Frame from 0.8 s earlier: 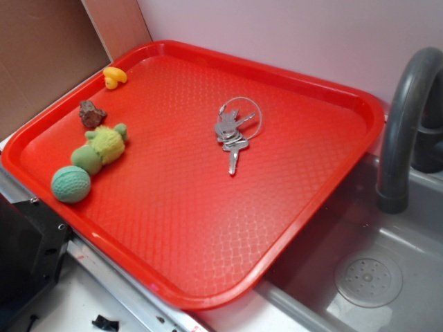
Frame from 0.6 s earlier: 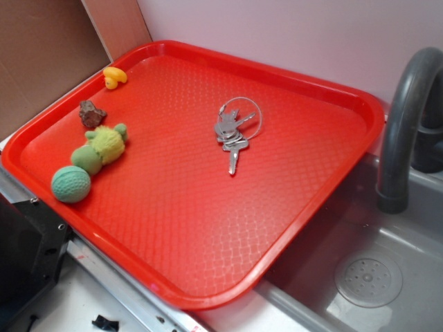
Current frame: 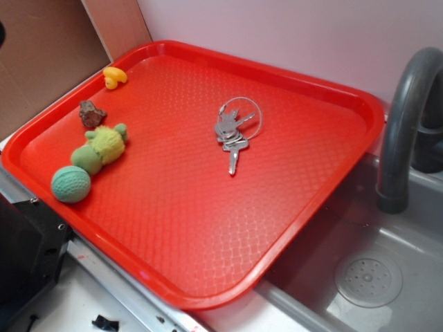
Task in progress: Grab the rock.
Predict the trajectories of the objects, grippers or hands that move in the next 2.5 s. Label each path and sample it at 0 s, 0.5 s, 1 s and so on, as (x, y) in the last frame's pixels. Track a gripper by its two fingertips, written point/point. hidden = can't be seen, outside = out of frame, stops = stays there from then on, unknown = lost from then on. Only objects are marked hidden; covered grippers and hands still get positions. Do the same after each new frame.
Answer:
robot's right gripper: outside/(0, 28) (22, 34)/(46, 45) (66, 78)/(91, 92) (78, 108)/(102, 124) (81, 110)/(103, 123) (85, 111)/(105, 123)

